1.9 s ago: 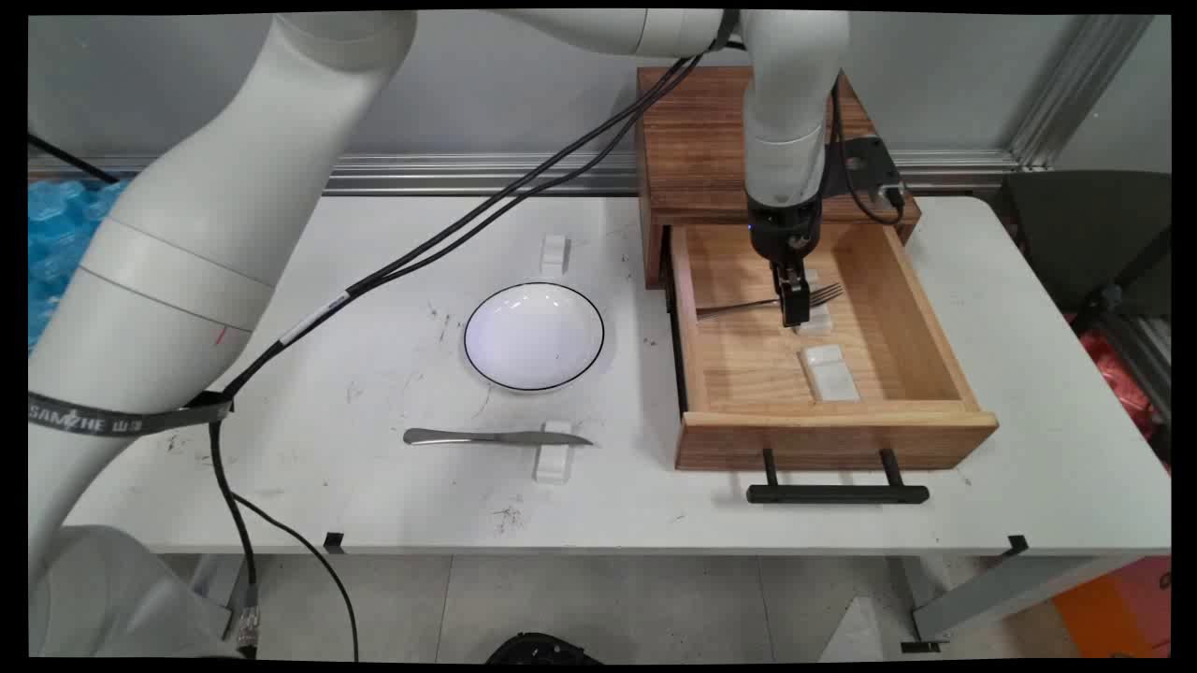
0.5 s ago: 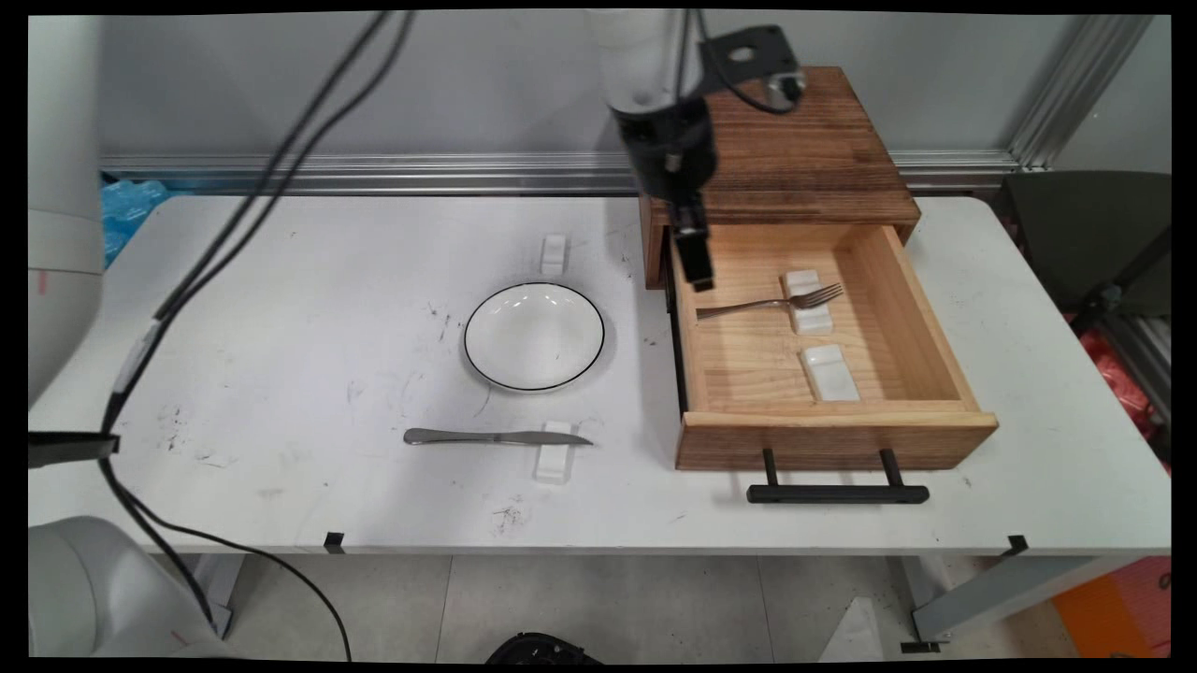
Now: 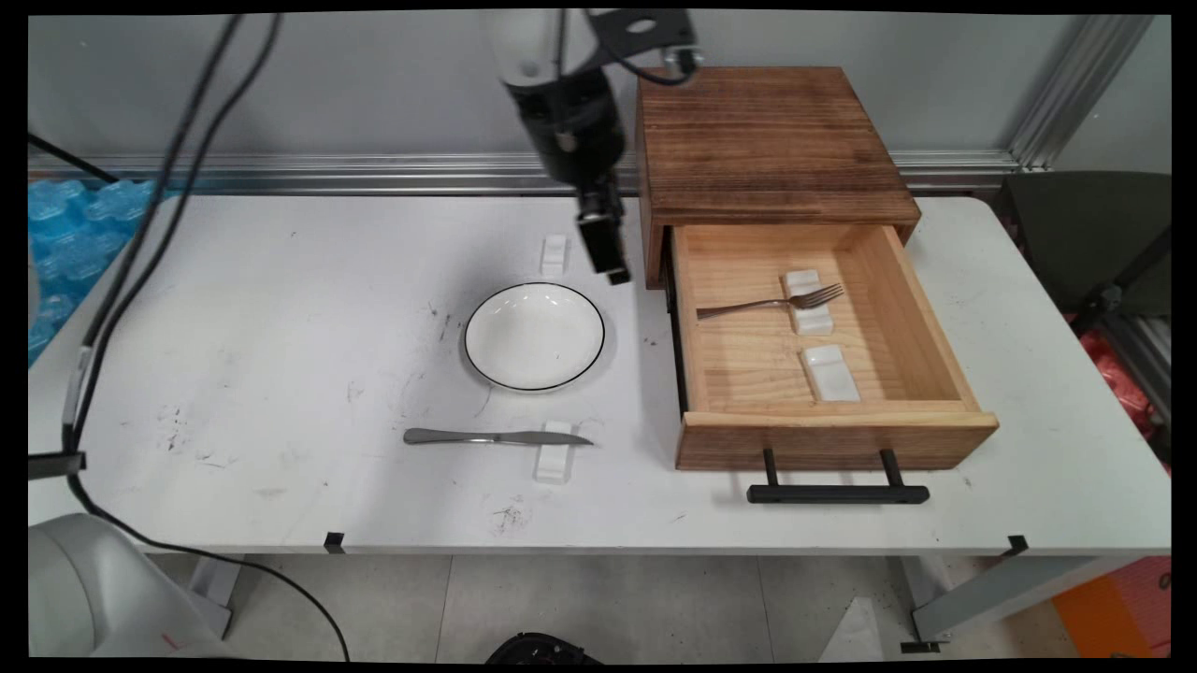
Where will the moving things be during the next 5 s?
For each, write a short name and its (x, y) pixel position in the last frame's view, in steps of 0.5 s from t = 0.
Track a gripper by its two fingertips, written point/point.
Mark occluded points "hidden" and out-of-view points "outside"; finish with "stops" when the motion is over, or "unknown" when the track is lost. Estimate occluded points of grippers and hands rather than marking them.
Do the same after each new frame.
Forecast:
robot gripper: (619, 280)/(615, 213) (517, 281)/(521, 214) (444, 292)/(455, 225) (405, 329)/(422, 259) (402, 377)/(422, 306) (417, 426)/(439, 353) (447, 453)/(464, 382) (471, 462)/(486, 393) (484, 467)/(497, 398) (483, 467)/(496, 398) (483, 453)/(492, 410)

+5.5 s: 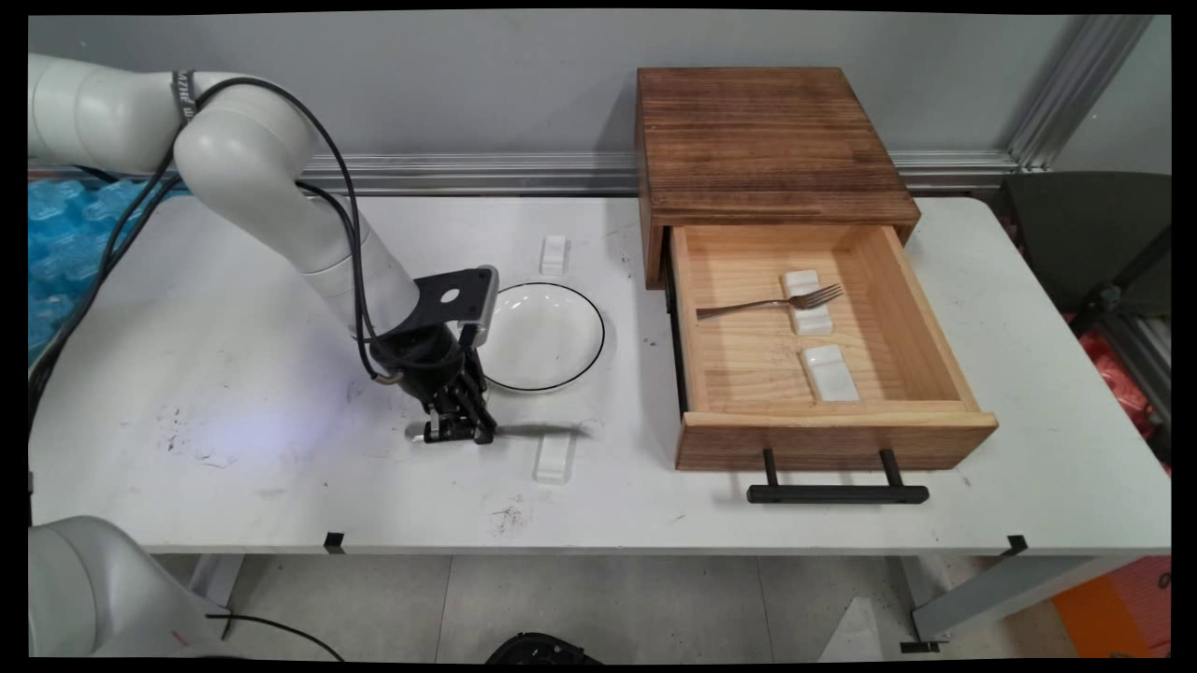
silver table knife: (497, 430) (495, 435) (488, 426) (487, 393) (485, 359) (533, 314) (630, 295) (732, 304) (799, 321) (810, 336) (813, 350)
robot gripper: (484, 437)/(488, 424) (480, 442)/(484, 429) (473, 434)/(477, 421) (471, 401)/(475, 388) (468, 368)/(472, 355) (516, 325)/(518, 310) (613, 307)/(613, 292) (714, 315)/(712, 300) (784, 331)/(782, 317) (799, 345)/(797, 332) (806, 359)/(804, 346)

